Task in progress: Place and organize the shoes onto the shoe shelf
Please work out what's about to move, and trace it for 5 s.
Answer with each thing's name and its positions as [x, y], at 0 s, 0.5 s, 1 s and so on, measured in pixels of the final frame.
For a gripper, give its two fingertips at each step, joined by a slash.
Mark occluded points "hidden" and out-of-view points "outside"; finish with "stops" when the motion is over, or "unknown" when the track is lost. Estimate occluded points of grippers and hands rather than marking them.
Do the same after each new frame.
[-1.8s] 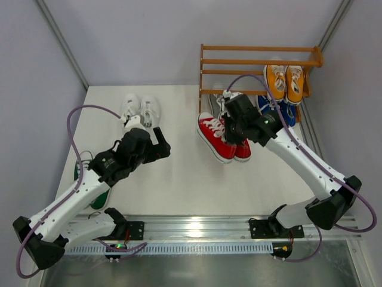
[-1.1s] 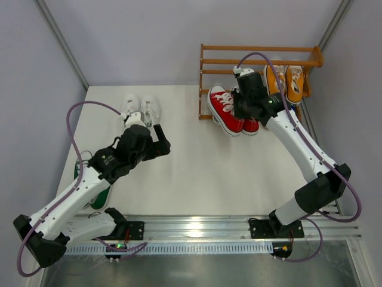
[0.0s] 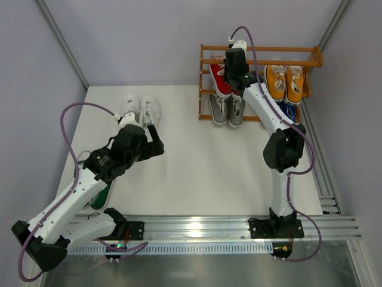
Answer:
red sneaker: [238, 78] [246, 78] [244, 80] stops
green sneaker: [84, 179] [84, 179] [84, 179] [84, 179] [84, 179] [84, 179] [84, 179] [85, 178] [93, 175] [129, 167] [169, 180]
green sneaker: [103, 181] [103, 181] [103, 181] [103, 181] [103, 181] [103, 181] [103, 181] [103, 179] [110, 174] [144, 154] [189, 178]
robot's left gripper: [141, 150]/[162, 144] [140, 150]/[161, 144] [132, 151]/[153, 144] [100, 164]/[121, 155] [81, 169]/[103, 162] [84, 173]/[106, 169] [82, 181]/[103, 175] [95, 183]/[102, 180] [102, 178]/[103, 177] [136, 155]/[136, 155] [187, 177]/[188, 176]
robot's right gripper: [232, 75]/[232, 75] [237, 75]/[238, 75] [226, 71]/[246, 73] [209, 105]/[234, 101] [206, 134]/[227, 127] [216, 144]/[237, 136] [225, 149]/[246, 142] [226, 150]/[248, 144] [228, 149]/[250, 144] [230, 149]/[252, 143] [236, 149]/[259, 144]

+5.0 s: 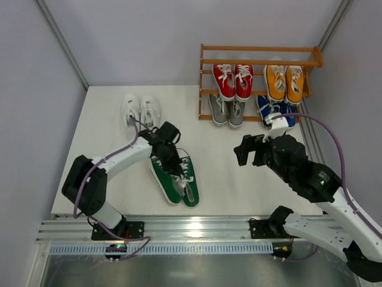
green sneaker: [167, 179] [201, 183] [190, 182] [190, 182] [192, 182] [204, 187] stops
green sneaker: [187, 178] [221, 182] [216, 183] [216, 183] [216, 183] [224, 185] stops
robot's left gripper: [184, 176]/[184, 175] [219, 178]/[219, 178] [199, 173]/[217, 167] [167, 167]/[167, 167] [178, 172]/[178, 172] [186, 179]/[186, 179] [169, 179]/[188, 170] [159, 180]/[178, 170] [150, 182]/[169, 171] [150, 181]/[168, 170] [154, 177]/[172, 167]
robot's right gripper: [236, 148]/[259, 144] [240, 150]/[263, 146] [235, 156]/[258, 151] [227, 166]/[249, 161] [227, 166]/[249, 161] [224, 171]/[244, 165] [213, 194]/[232, 188] [209, 193]/[228, 190] [215, 193]/[222, 192] [216, 192]/[221, 191] [216, 172]/[225, 170]

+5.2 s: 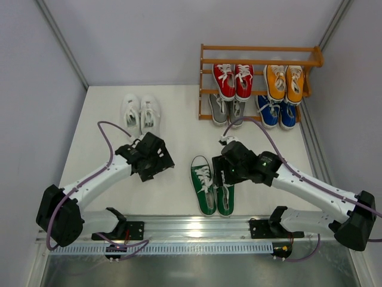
green sneaker: [203, 185] [203, 185] [203, 185] [203, 185] [203, 185] [203, 185] [203, 184] [203, 182] [204, 182] [210, 175] [226, 149]
green sneaker: [224, 185] [224, 185] [224, 185] [224, 185] [224, 185] [224, 185] [223, 184] [222, 181] [223, 181] [230, 172] [246, 144]
robot's left gripper: [154, 177]/[172, 167] [151, 179]/[170, 169] [147, 184]/[166, 174] [144, 187]/[163, 176] [143, 187]/[161, 177] [142, 188]/[161, 177] [141, 188]/[160, 177] [142, 186]/[161, 176] [145, 183]/[163, 173] [149, 174]/[167, 164] [151, 167]/[169, 158]
robot's right gripper: [214, 182]/[231, 178] [206, 200]/[223, 196] [206, 204]/[223, 200] [207, 202]/[222, 199] [205, 197]/[222, 196] [211, 196]/[220, 196] [206, 196]/[220, 195] [214, 190]/[216, 190] [213, 191]/[215, 191] [221, 179]/[222, 179] [231, 153]/[232, 153]

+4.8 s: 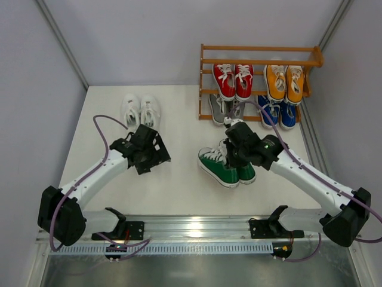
green sneaker: [218, 167] [242, 112] [268, 62] [276, 52] [293, 40] [285, 46] [282, 49] stops
green sneaker: [238, 162] [265, 108] [293, 61] [298, 52] [314, 42] [307, 48] [304, 50] stops
white sneaker: [131, 118] [131, 118] [131, 118] [131, 118] [131, 118] [131, 118] [131, 118] [131, 118] [132, 118] [140, 125] [162, 145]
white sneaker: [150, 120] [150, 120] [150, 120] [150, 120] [150, 120] [150, 120] [150, 120] [150, 120] [151, 120] [160, 125] [183, 141]
robot's left gripper: [151, 170]/[169, 160] [150, 163]/[169, 155] [147, 160]/[166, 153] [149, 152]/[167, 145] [152, 152]/[169, 144] [152, 151]/[169, 142] [147, 149]/[165, 139] [124, 118]/[143, 110] [135, 124]/[153, 123] [147, 130]/[148, 130] [181, 156]/[183, 155]
robot's right gripper: [229, 162]/[230, 162] [247, 123]/[248, 123] [283, 61]/[284, 62] [289, 53]/[290, 53] [304, 41]/[305, 42] [294, 45]/[298, 46] [300, 13]/[323, 18] [242, 64]/[266, 58] [232, 93]/[253, 89] [231, 94]/[252, 90] [233, 98]/[253, 94]

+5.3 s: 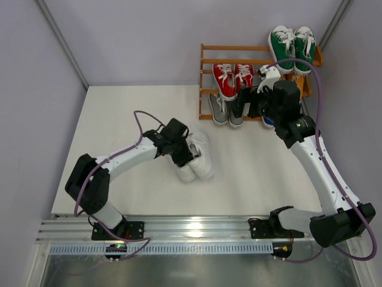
white sneaker: [180, 157] [183, 157] [183, 157] [183, 157] [184, 159] [186, 164] [186, 166] [190, 170] [207, 118] [231, 39] [232, 35]
white sneaker: [201, 153] [208, 156] [208, 156] [208, 156] [208, 156] [209, 159] [208, 160] [210, 164] [230, 115] [259, 40] [258, 36]
robot's left gripper: [193, 164]/[195, 163] [190, 163]/[207, 153] [149, 137]/[166, 125] [144, 151]/[162, 140] [139, 151]/[157, 140] [137, 151]/[155, 139] [137, 151]/[155, 139] [136, 152]/[154, 140] [138, 151]/[155, 139] [137, 148]/[155, 136] [136, 147]/[153, 134]
robot's right gripper: [230, 105]/[250, 101] [222, 123]/[242, 118] [203, 160]/[222, 153] [193, 167]/[211, 163] [195, 170]/[214, 165] [201, 179]/[219, 172] [196, 179]/[212, 171] [207, 177]/[209, 176] [207, 148]/[209, 147] [246, 61]/[249, 61] [245, 58]/[248, 58]

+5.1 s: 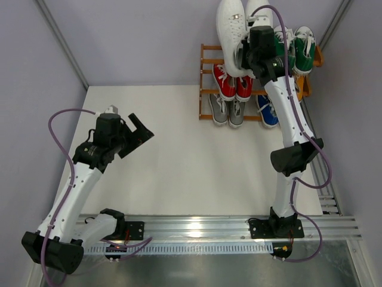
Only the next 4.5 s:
white sneaker: [232, 36] [238, 35] [229, 44] [229, 46] stops
white sneaker: [258, 37] [262, 39] [253, 46] [254, 50] stops
robot's left gripper: [136, 147]/[153, 134] [135, 148]/[152, 136] [134, 148]/[151, 136] [133, 148]/[150, 136] [142, 133]/[158, 121] [145, 115]/[161, 107] [149, 94]/[166, 88] [179, 38]/[187, 27] [204, 40]/[204, 40] [217, 55]/[217, 55]
robot's right gripper: [246, 58]/[249, 58] [247, 58]/[250, 59] [238, 48]/[249, 50] [237, 33]/[260, 36] [273, 7]/[303, 13] [265, 88]/[293, 90] [255, 102]/[280, 102] [258, 111]/[282, 111] [259, 109]/[271, 108] [261, 105]/[262, 105]

